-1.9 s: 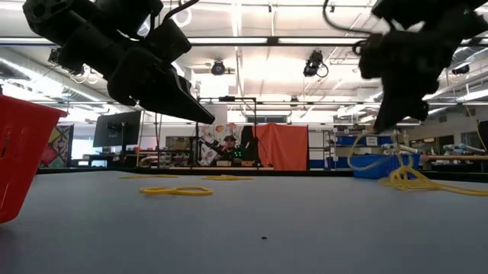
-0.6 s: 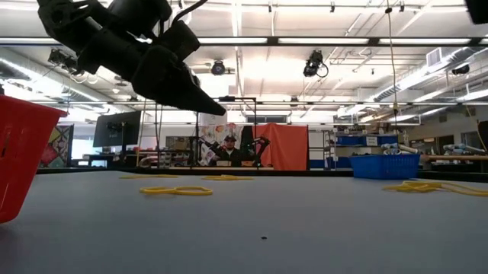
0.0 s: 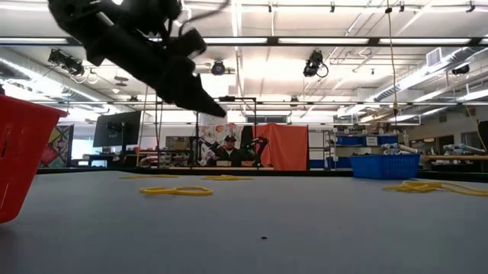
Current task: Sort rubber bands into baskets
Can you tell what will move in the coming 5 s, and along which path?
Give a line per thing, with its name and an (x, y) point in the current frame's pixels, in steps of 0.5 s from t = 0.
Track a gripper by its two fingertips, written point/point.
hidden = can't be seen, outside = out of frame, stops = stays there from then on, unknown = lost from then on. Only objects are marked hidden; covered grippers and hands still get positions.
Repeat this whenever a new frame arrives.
yellow rubber band: (149, 177) (149, 177) (149, 177) (149, 177) (149, 177) (149, 177) (155, 173) (165, 167) (190, 158) (224, 149) (244, 146)
robot's left gripper: (224, 113)/(226, 114) (204, 132)/(206, 132) (170, 147)/(174, 146) (146, 175)/(149, 176) (148, 176)/(149, 176) (150, 173)/(153, 174) (150, 177)/(150, 177) (165, 162)/(165, 162) (194, 135)/(194, 135) (232, 97)/(232, 97) (245, 107)/(245, 107)
robot's right gripper: outside outside (400, 26)/(396, 40) (350, 89)/(355, 93) (335, 106)/(340, 109) (336, 108)/(341, 111) (332, 104)/(336, 107) (279, 135)/(283, 136) (251, 123)/(254, 122) (237, 98)/(242, 107) (244, 117)/(251, 125)

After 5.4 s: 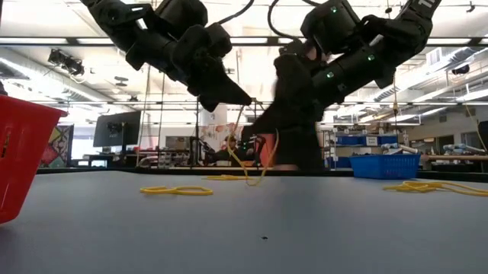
yellow rubber band: (252, 145) (330, 139) (413, 72) hidden hidden hidden hidden hidden hidden hidden hidden
robot's left gripper: (250, 101)/(250, 101) (258, 91)/(257, 85) (258, 91)/(258, 85) (259, 88)/(258, 81) (256, 94)/(256, 87) (254, 98)/(254, 92) (249, 109)/(250, 103) (231, 131)/(231, 127) (196, 159)/(196, 155) (196, 163)/(192, 159) (192, 192)/(187, 194)
robot's right gripper: (252, 130)/(254, 132) (308, 117)/(308, 117) (394, 33)/(394, 33) outside outside outside outside outside (465, 43)/(448, 60) (353, 57)/(355, 63) (336, 102)/(339, 104)

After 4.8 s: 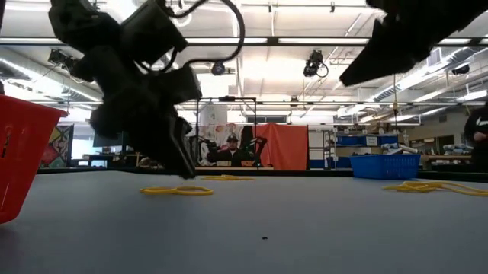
yellow rubber band: (176, 190) (176, 190) (197, 177) (246, 156) (252, 146) (261, 161) hidden hidden hidden hidden hidden
robot's left gripper: (193, 175)/(189, 175) (190, 201)/(188, 202) (239, 148)/(239, 148) (264, 104)/(264, 104) (269, 85)/(269, 85) (268, 90)/(267, 88) (254, 126)/(255, 128) (258, 121)/(256, 124) (250, 135)/(248, 138) (248, 135)/(248, 139) (235, 152)/(237, 155)
robot's right gripper: (342, 83)/(344, 86) (331, 111)/(335, 111) (323, 110)/(327, 112) (276, 113)/(284, 119) (267, 109)/(274, 115) (280, 117)/(280, 117) (364, 68)/(364, 68) outside outside outside outside

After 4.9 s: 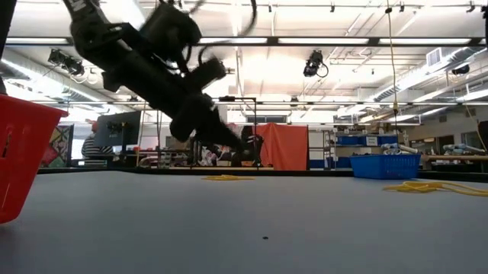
yellow rubber band: (229, 178) (229, 178) (229, 178) (229, 178) (244, 175) (270, 162) (298, 149) (310, 156) (322, 162) (387, 152) hidden
robot's left gripper: (242, 142)/(244, 145) (215, 159)/(217, 162) (222, 163)/(224, 163) (222, 188)/(224, 189) (238, 175)/(238, 175) (272, 155)/(272, 155) (296, 125)/(296, 125) (300, 122)/(299, 122) (285, 134)/(282, 134) (273, 142)/(273, 142) (269, 144)/(269, 144)
robot's right gripper: outside (453, 22)/(442, 41) (455, 30)/(442, 48) (450, 31)/(438, 49) (437, 111)/(431, 115) (365, 140)/(364, 136) (313, 126)/(313, 124) (308, 128)/(308, 128) (321, 133)/(321, 133) (402, 74)/(402, 74) outside

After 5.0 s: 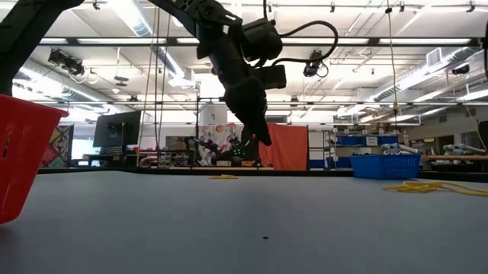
yellow rubber band: (224, 177) (224, 177) (224, 177) (224, 177) (224, 177) (224, 177) (246, 163) (267, 150) (284, 133) (297, 119) hidden
red plastic basket: (24, 154) (24, 154) (24, 154) (24, 154) (16, 112) (25, 151) stops
robot's left gripper: (269, 144)/(269, 144) (257, 148)/(257, 148) (215, 158)/(214, 159) (212, 166)/(212, 167) (211, 180)/(211, 182) (209, 179)/(210, 179) (228, 164)/(228, 164) (270, 123)/(270, 123) (294, 74)/(294, 74) (298, 61)/(298, 61) (292, 76)/(290, 72)
robot's right gripper: outside outside outside outside outside (465, 28)/(458, 46) (419, 83)/(416, 92) (350, 104)/(350, 105) (310, 79)/(310, 80) (307, 71)/(307, 71) (361, 18)/(360, 18)

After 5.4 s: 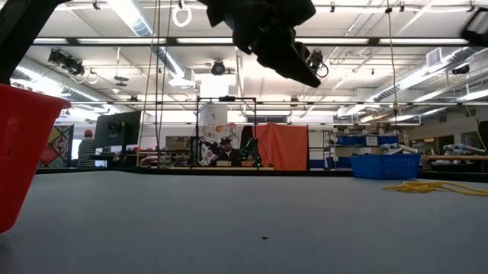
yellow rubber band: (435, 188) (435, 188) (435, 188) (435, 188) (435, 188) (435, 188) (435, 188) (435, 188) (438, 186) (448, 182) (458, 177)
robot's left gripper: (314, 84)/(310, 81) (312, 113)/(308, 111) (323, 103)/(319, 101) (328, 105)/(325, 105) (337, 150)/(334, 152) (370, 149)/(369, 154) (378, 158)/(378, 161) (356, 133)/(357, 133) (313, 95)/(312, 94) (241, 65)/(240, 63) (214, 68)/(214, 67)
robot's right gripper: outside outside outside outside outside outside outside (452, 114)/(453, 123) (458, 179)/(459, 178) (463, 196)/(463, 195) outside

